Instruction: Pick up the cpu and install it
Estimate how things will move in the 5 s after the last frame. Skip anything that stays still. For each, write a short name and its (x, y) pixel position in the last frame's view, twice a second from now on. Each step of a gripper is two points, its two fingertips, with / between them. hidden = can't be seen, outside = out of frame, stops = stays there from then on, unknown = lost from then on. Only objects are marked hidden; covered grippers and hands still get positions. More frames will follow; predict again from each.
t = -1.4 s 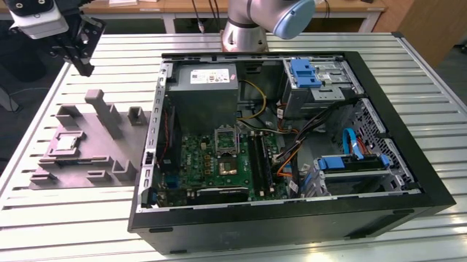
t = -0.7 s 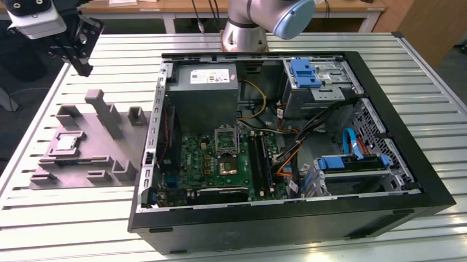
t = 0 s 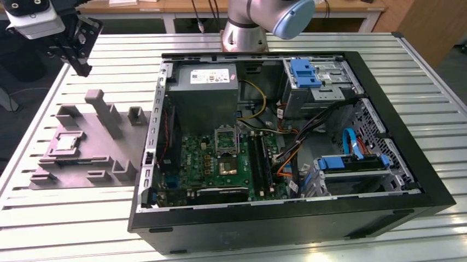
gripper: (87, 80)/(87, 80) (86, 80)/(86, 80) (85, 80)/(85, 80) (84, 80)/(84, 80) (83, 80)/(83, 80) (82, 80)/(82, 80) (82, 80)/(81, 80) (81, 80)/(80, 80) (80, 80)/(79, 80) stops

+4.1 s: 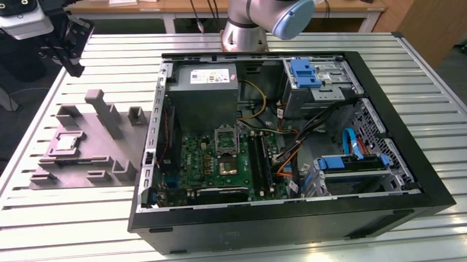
gripper: (80, 80)/(79, 80) (79, 80)/(78, 80) (77, 81)/(76, 81) (75, 81)/(75, 81) (75, 81)/(74, 81) (74, 81)/(73, 81) (73, 81)/(72, 81) stops

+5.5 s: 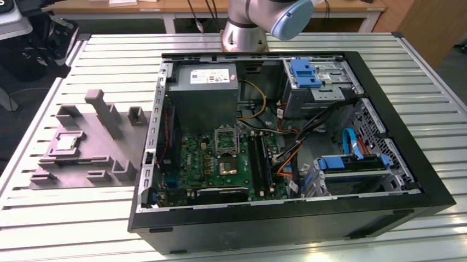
gripper: (66, 81)/(65, 81) (64, 82)/(63, 82) (63, 82)/(62, 82) (62, 82)/(61, 82) (61, 82)/(61, 82) (60, 82)/(60, 82) (59, 82)/(59, 82) (58, 82)/(58, 82) stops

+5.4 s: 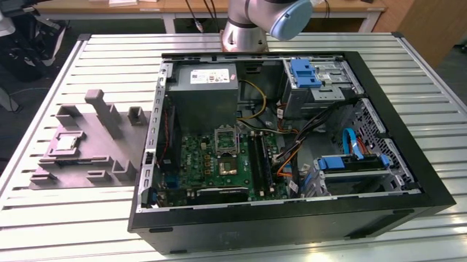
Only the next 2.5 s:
gripper: (55, 82)/(54, 82) (54, 82)/(53, 82) (53, 82)/(53, 82) (35, 84)/(34, 84) stops

